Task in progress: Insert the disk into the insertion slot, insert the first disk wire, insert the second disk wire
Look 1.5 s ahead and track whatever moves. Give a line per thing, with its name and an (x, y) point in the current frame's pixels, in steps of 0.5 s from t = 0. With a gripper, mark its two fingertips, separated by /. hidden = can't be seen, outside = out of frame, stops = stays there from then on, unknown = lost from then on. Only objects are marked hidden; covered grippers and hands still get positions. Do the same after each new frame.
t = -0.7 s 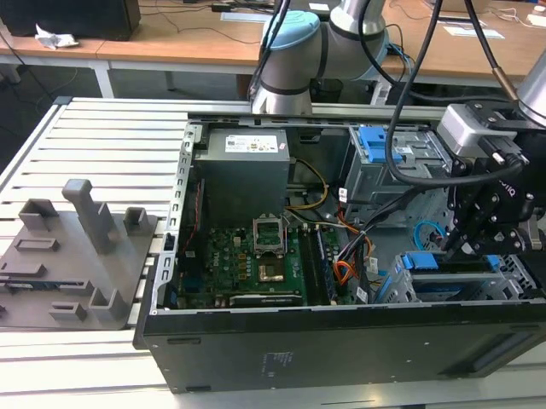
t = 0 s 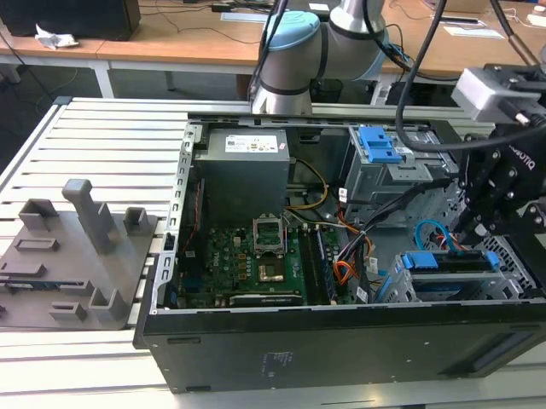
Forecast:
gripper: (460, 230)/(466, 239) (472, 215)/(472, 216) (459, 215)/(460, 216) (454, 216)/(454, 216)

